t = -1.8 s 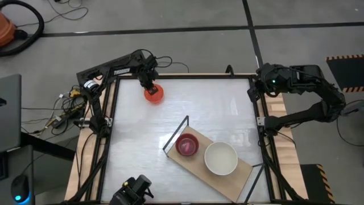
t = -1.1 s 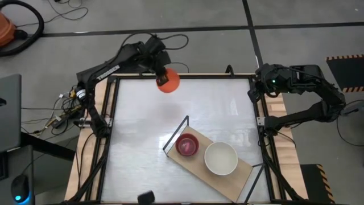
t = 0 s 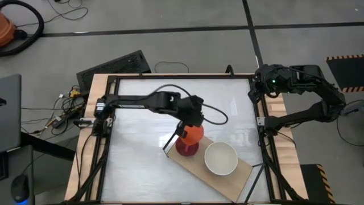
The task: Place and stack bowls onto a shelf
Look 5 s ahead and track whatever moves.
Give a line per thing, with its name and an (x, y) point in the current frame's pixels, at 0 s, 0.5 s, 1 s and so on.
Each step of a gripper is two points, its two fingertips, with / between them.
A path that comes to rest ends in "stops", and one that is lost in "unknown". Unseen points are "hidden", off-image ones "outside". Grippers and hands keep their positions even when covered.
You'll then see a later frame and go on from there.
orange bowl: (191, 132) (186, 140) (185, 143) (183, 145) (188, 147) stops
robot's left gripper: (199, 121)/(199, 121) (193, 131)/(193, 131) (193, 135)/(193, 135) (190, 138)/(190, 138) (195, 139)/(195, 139) (196, 138)/(194, 140) (202, 127)/(200, 132) (180, 74)/(181, 80) (156, 46)/(158, 50) (165, 81)/(165, 84) (156, 106)/(156, 107)
robot's right gripper: (251, 85)/(251, 85) (251, 85)/(251, 85) (251, 86)/(251, 86) (250, 87)/(251, 87) (250, 87)/(251, 87) (250, 87)/(251, 87) (250, 87)/(251, 87) (247, 86)/(248, 85) (247, 79)/(247, 79) (284, 82)/(285, 82) (251, 98)/(252, 98)

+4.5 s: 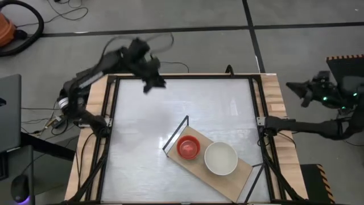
robot's left gripper: (165, 81)/(165, 84) (156, 106)/(156, 107) (134, 105)/(134, 105) (140, 113)/(140, 113) (142, 115)/(142, 115) (143, 117)/(143, 117) stops
robot's right gripper: (284, 82)/(285, 82) (251, 98)/(252, 98) (265, 100)/(265, 100) (241, 109)/(241, 109) (228, 116)/(228, 115) (227, 118)/(227, 118) stops

